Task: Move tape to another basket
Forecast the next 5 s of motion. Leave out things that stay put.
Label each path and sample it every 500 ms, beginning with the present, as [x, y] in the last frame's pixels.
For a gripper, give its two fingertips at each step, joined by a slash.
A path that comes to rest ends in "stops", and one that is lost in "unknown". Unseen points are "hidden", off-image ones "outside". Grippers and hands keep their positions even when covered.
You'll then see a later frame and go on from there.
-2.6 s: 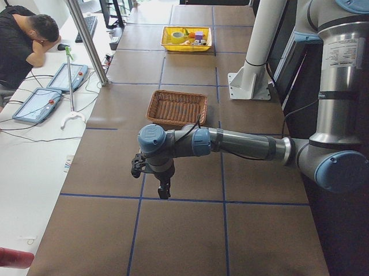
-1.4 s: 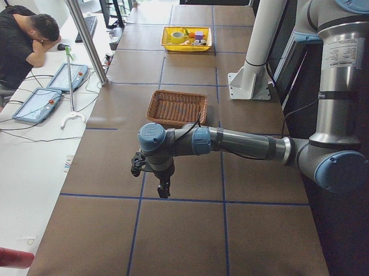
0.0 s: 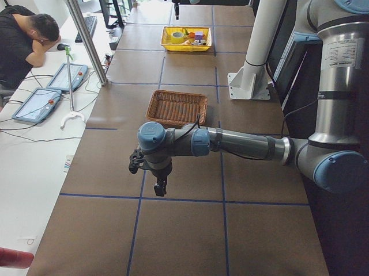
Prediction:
yellow tape roll: [178, 38] [178, 38] [178, 38] [178, 37] [177, 34] [177, 30] [177, 26] [184, 27] [190, 27] [195, 26] [197, 23]
robot's left gripper: [164, 193]/[169, 172] [162, 189]/[167, 170] [162, 185]/[167, 165] [162, 184]/[167, 165] [162, 182]/[167, 162] [159, 163]/[163, 143] [156, 122]/[158, 104] [163, 82]/[163, 65] [174, 52]/[173, 35] [183, 36]/[182, 18] [193, 23]/[190, 6]
robot's right gripper: [178, 22]/[177, 18] [175, 33]/[175, 28] [177, 36]/[177, 31] [178, 37]/[178, 33] [179, 36]/[178, 35] [177, 30]/[177, 30] [179, 26]/[179, 26] [186, 35]/[186, 36] [192, 39]/[192, 41] [196, 31]/[197, 33] [198, 27]/[199, 29]

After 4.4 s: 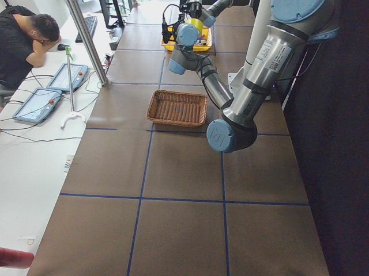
yellow tape roll: [195, 27] [197, 24] [199, 21] [201, 18] [202, 18] [202, 19] [201, 19] [196, 30] [189, 47] [183, 76] [187, 93]
robot's left gripper: [181, 38]/[180, 20] [192, 25]/[190, 8] [195, 20]/[191, 3] [196, 19]/[191, 3] [198, 18]/[194, 4] [200, 15]/[197, 7] [198, 12]/[198, 12] [197, 15]/[196, 15] [188, 41]/[188, 41] [180, 70]/[180, 70] [184, 91]/[184, 91]
robot's right gripper: [195, 33]/[196, 35] [198, 27]/[199, 30] [200, 25]/[201, 28] [203, 26]/[204, 29] [205, 28]/[206, 30] [205, 28]/[207, 30] [204, 22]/[208, 33] [202, 20]/[206, 32] [189, 21]/[192, 31] [178, 21]/[181, 27] [176, 22]/[180, 27]

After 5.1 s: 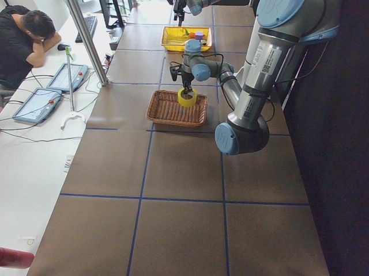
yellow tape roll: [187, 97] [184, 101] [181, 105] [178, 109] stops
robot's left gripper: [185, 93]/[185, 93] [181, 100]/[181, 99] [178, 103]/[178, 103] [177, 105]/[177, 105] [176, 105]/[175, 101] [162, 105]/[163, 93] [136, 136]/[144, 122] [123, 174]/[134, 156] [128, 197]/[139, 176] [146, 205]/[152, 182] [168, 189]/[169, 168]
robot's right gripper: [176, 22]/[180, 28] [176, 23]/[180, 29] [176, 25]/[180, 30] [175, 27]/[179, 32] [174, 26]/[178, 31] [169, 21]/[173, 25] [168, 18]/[170, 17] [177, 10]/[176, 6] [187, 0]/outside outside [190, 1]/outside

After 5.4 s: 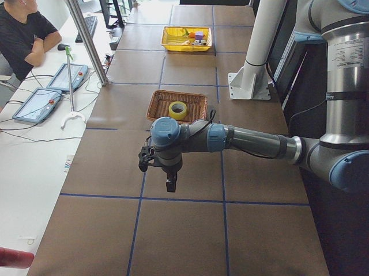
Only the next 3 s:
robot's left gripper: [173, 189]/[176, 168] [172, 201]/[177, 180] [173, 206]/[178, 185] [175, 211]/[177, 188] stops

